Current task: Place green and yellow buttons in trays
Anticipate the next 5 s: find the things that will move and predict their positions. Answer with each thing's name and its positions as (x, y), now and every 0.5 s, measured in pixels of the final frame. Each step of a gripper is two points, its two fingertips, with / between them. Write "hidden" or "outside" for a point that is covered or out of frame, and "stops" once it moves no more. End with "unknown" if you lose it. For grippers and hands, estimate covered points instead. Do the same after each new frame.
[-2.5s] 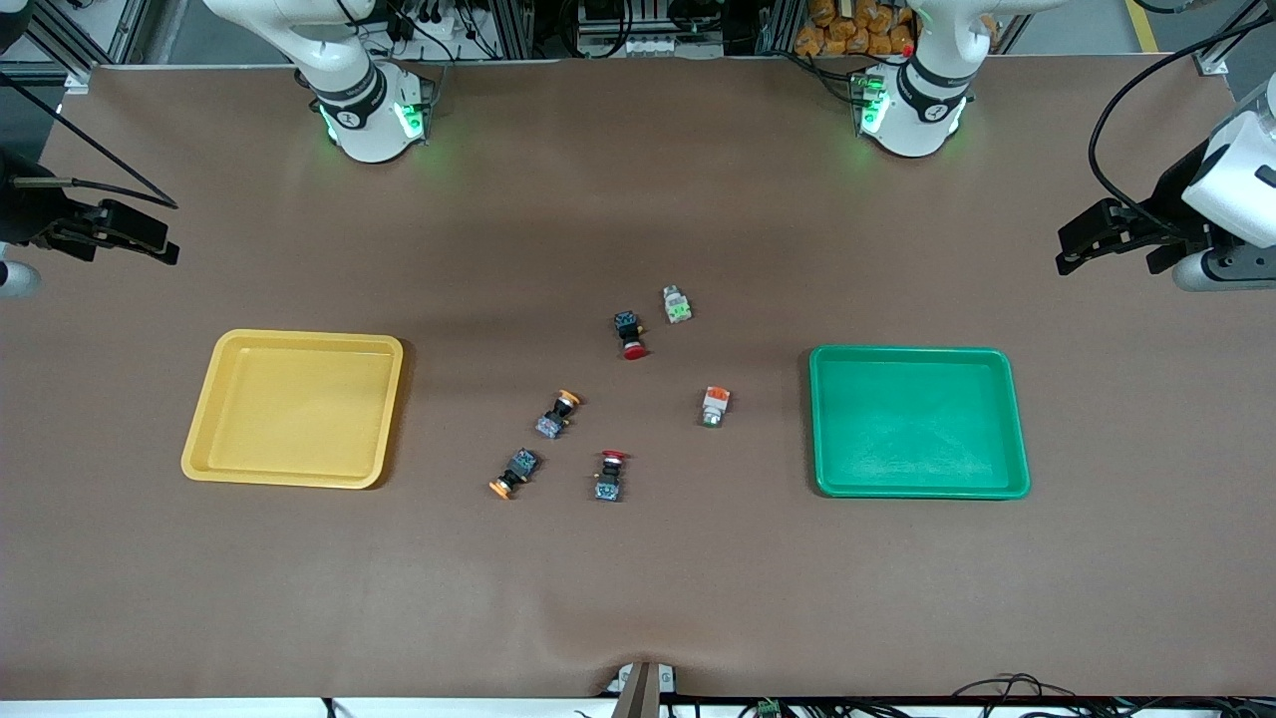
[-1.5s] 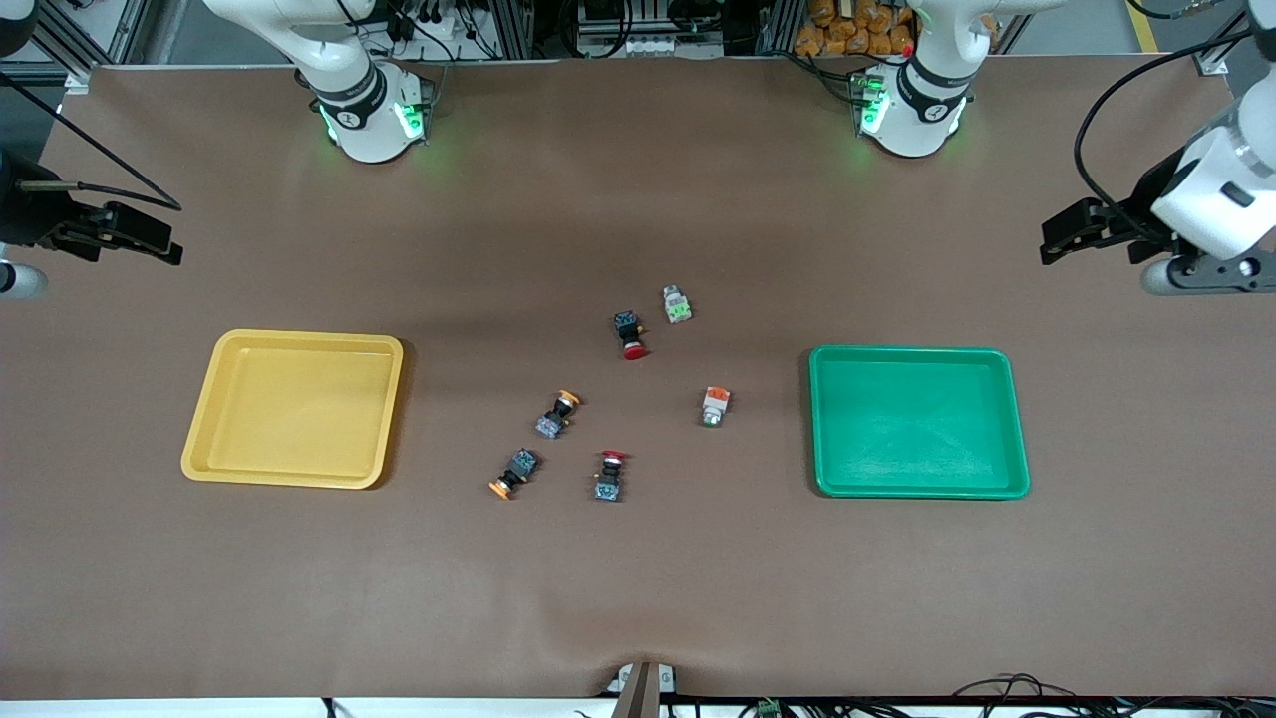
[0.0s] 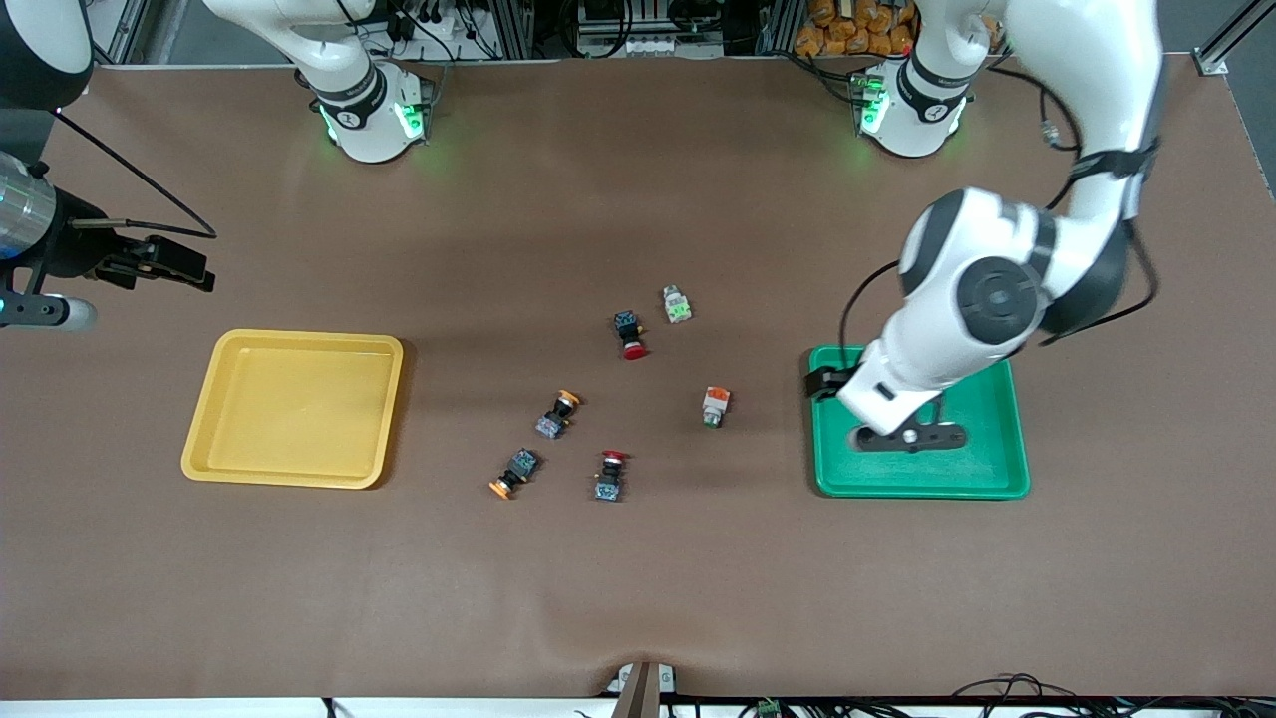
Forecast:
white button with orange top: (716, 405) (716, 405) hidden hidden hidden hidden hidden hidden (859, 423) stops
black button with yellow cap: (512, 473) (512, 473) (512, 473) (512, 473) (512, 473) (512, 473) (512, 473) (511, 474) (463, 479) (315, 471) hidden
robot's left gripper: (818, 400)/(882, 398) (772, 435)/(830, 431) (725, 453)/(781, 448) (692, 446)/(746, 445) (693, 421)/(743, 428) (692, 416)/(738, 423) (708, 423)/(725, 425) (781, 433)/(800, 435) (853, 443)/(871, 443) (849, 442)/(887, 443) (820, 439)/(877, 442)
robot's right gripper: (138, 282)/(210, 284) (156, 291)/(226, 295) (252, 327)/(318, 339) (364, 378)/(420, 401) (435, 416)/(481, 448) (491, 437)/(536, 465) (502, 444)/(546, 469) (499, 461)/(530, 479) (472, 472)/(491, 484) (323, 463)/(344, 473) (200, 422)/(222, 425)

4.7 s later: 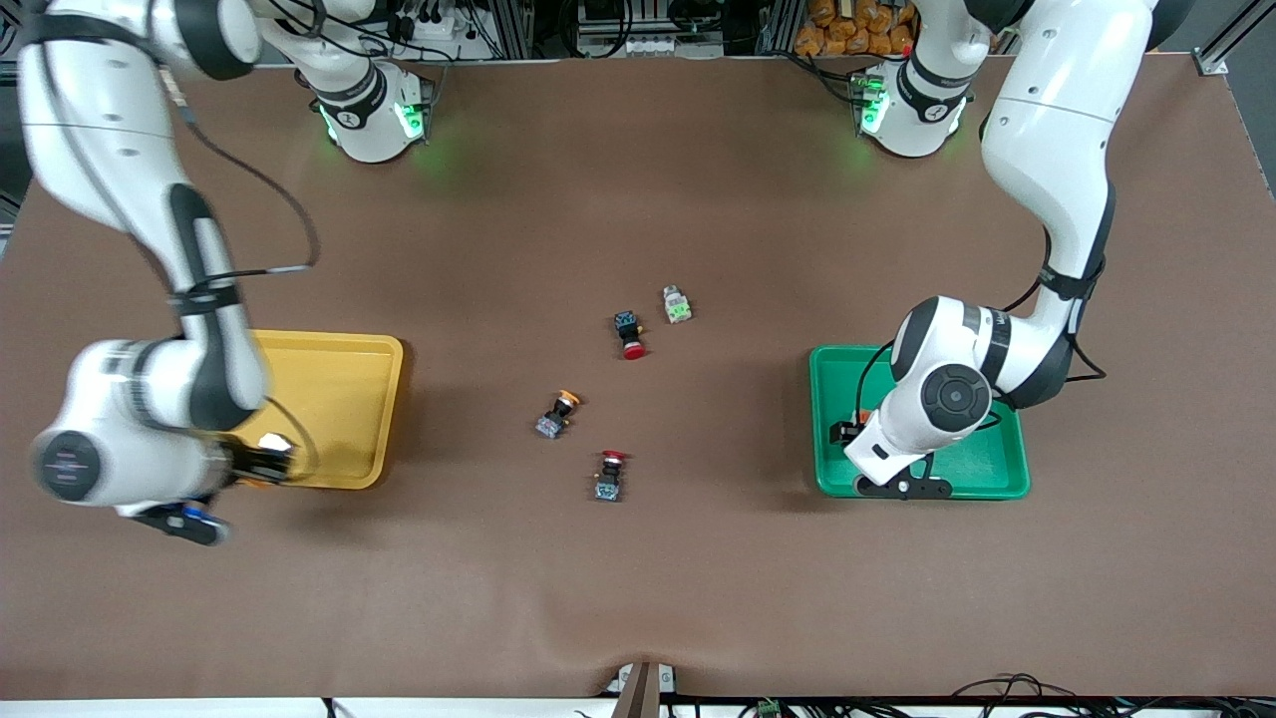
white and green button: (676, 303) (676, 303) (676, 303) (676, 303) hidden hidden hidden hidden hidden (927, 429) (914, 435)
black button with yellow cap: (257, 467) hidden hidden hidden (225, 419) (225, 419) (225, 419) (225, 419) (225, 419) hidden hidden
black button with yellow cap: (558, 413) (558, 413) (558, 413) (558, 413) (558, 413) (558, 413) (556, 412) (509, 411) (406, 414) (325, 423) (325, 421)
robot's left gripper: (845, 444)/(896, 445) (791, 426)/(849, 428) (680, 348)/(736, 351) (656, 298)/(708, 304) (653, 292)/(701, 304) (655, 300)/(703, 309) (670, 311)/(695, 315) (736, 348)/(760, 350) (869, 405)/(895, 405) (914, 426)/(938, 426) (904, 436)/(929, 435)
robot's right gripper: (267, 455)/(289, 463) (199, 415)/(224, 419) (227, 415)/(277, 423) (350, 406)/(398, 427) (459, 404)/(503, 434) (533, 403)/(576, 429) (541, 411)/(571, 430) (523, 413)/(542, 426) (362, 422)/(384, 431) (293, 411)/(334, 420) (283, 394)/(336, 401)

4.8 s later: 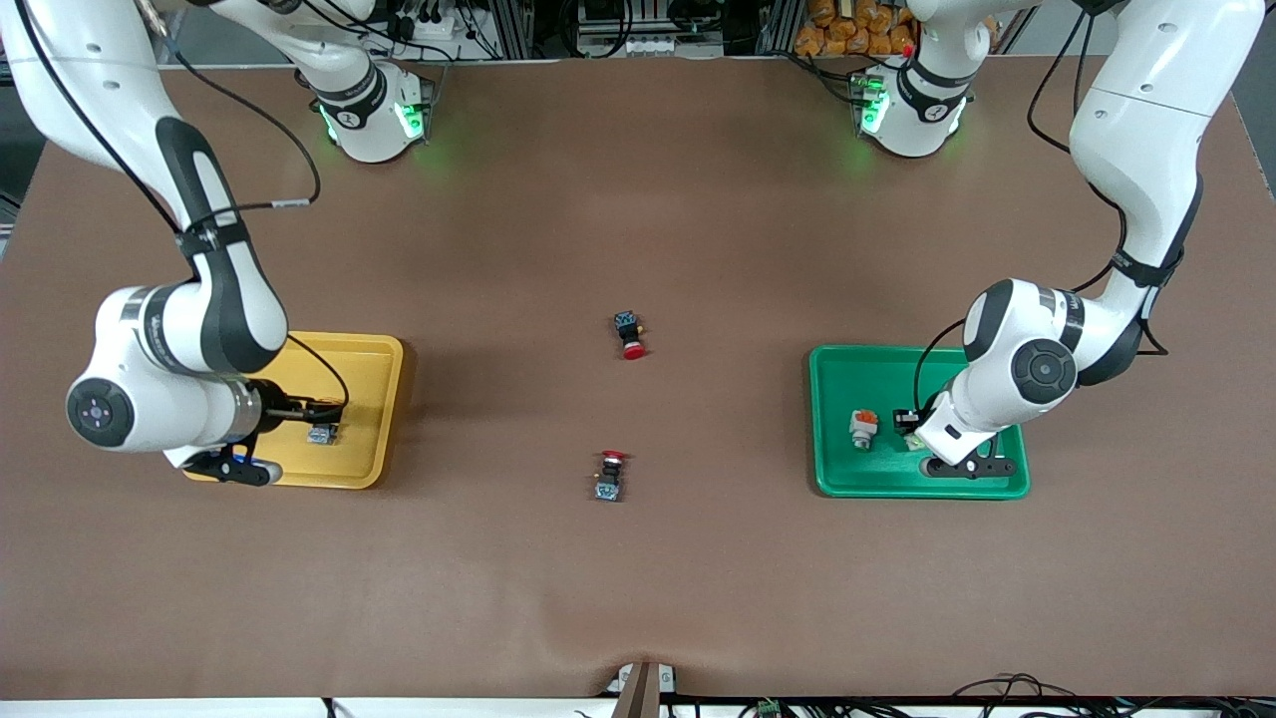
robot's left gripper: (904, 433)/(928, 433) (903, 441)/(948, 440) (918, 458)/(972, 455) (934, 468)/(991, 464) (949, 455)/(1013, 451) (956, 415)/(1030, 413) (991, 373)/(1069, 375) (1029, 299)/(1115, 300) (1092, 229)/(1181, 232) (1115, 227)/(1204, 227) (1112, 227)/(1201, 227)
robot's right gripper: (286, 399)/(339, 408) (282, 377)/(337, 379) (261, 335)/(323, 330) (188, 283)/(260, 278) (143, 241)/(220, 233) (118, 241)/(197, 233) (95, 253)/(174, 248) (94, 252)/(174, 248) (94, 252)/(173, 248) (89, 251)/(167, 248) (85, 249)/(163, 247)

